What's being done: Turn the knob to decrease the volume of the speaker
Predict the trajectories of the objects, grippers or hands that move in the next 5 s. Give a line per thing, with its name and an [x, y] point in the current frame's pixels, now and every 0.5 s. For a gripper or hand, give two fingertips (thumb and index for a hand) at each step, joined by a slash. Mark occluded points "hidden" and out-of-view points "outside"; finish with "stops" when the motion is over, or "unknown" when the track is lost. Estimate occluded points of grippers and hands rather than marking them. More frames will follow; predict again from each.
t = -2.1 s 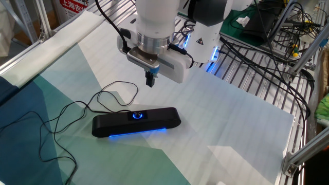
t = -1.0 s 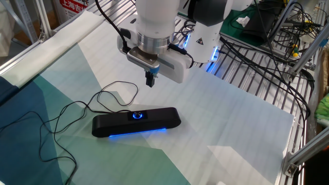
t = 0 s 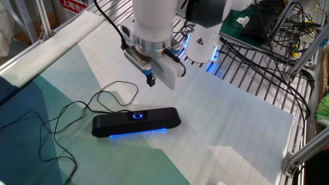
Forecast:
black speaker with blue-lit knob: [136, 122] [136, 122] [136, 122] [135, 121] [133, 119] [128, 116] [115, 110] stops
human hand: outside outside outside outside outside [163, 107]/[159, 92] [152, 94]/[145, 81] [168, 105]/[164, 94] outside outside outside
gripper: [150, 84]/[150, 84] [150, 84]/[150, 84] [147, 85]/[147, 85] [142, 87]/[142, 87] [132, 91]/[132, 91] [130, 92]/[130, 92] [129, 93]/[129, 93] [130, 93]/[130, 93] [125, 92]/[125, 92] [118, 90]/[118, 90] [119, 94]/[119, 94]

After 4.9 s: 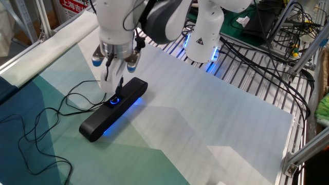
gripper: [119, 92]/[119, 92] [119, 95]/[119, 95] [119, 97]/[119, 97] [119, 97]/[119, 97] [119, 97]/[119, 97] [112, 97]/[112, 97] [111, 96]/[111, 96] [111, 95]/[111, 95] [112, 93]/[112, 93] stops

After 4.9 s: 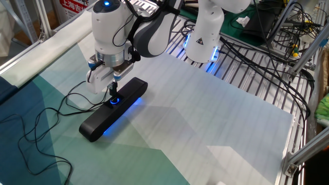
gripper: [113, 95]/[113, 95] [114, 95]/[114, 95] [115, 96]/[115, 96] [115, 96]/[115, 96] [115, 96]/[115, 96] [115, 96]/[115, 96] [115, 96]/[115, 96] [122, 91]/[108, 104] stops

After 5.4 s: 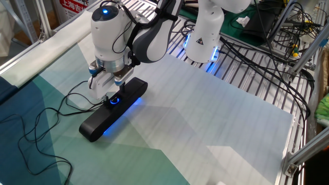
gripper: [121, 92]/[108, 106] [121, 92]/[108, 106] [121, 92]/[108, 106] [120, 93]/[109, 105] [115, 97]/[113, 100] [115, 97]/[113, 100] [115, 97]/[114, 100] [114, 97]/[114, 100] [114, 97]/[115, 100] stops

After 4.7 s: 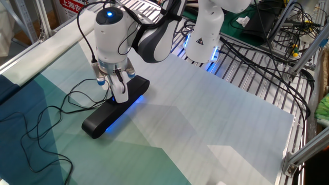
gripper: [115, 96]/[116, 99] [115, 96]/[117, 99] [115, 96]/[117, 99] [115, 96]/[118, 99] [115, 96]/[118, 98] [115, 96]/[118, 98] [115, 96]/[118, 98] [115, 96]/[118, 98] [110, 90]/[124, 104] [109, 82]/[124, 95] [112, 80]/[126, 94]

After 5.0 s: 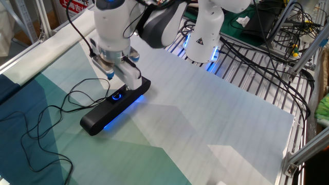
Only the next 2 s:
gripper: [111, 81]/[126, 95] [117, 74]/[132, 88] [123, 70]/[139, 86] [121, 67]/[137, 83] [121, 67]/[137, 82]

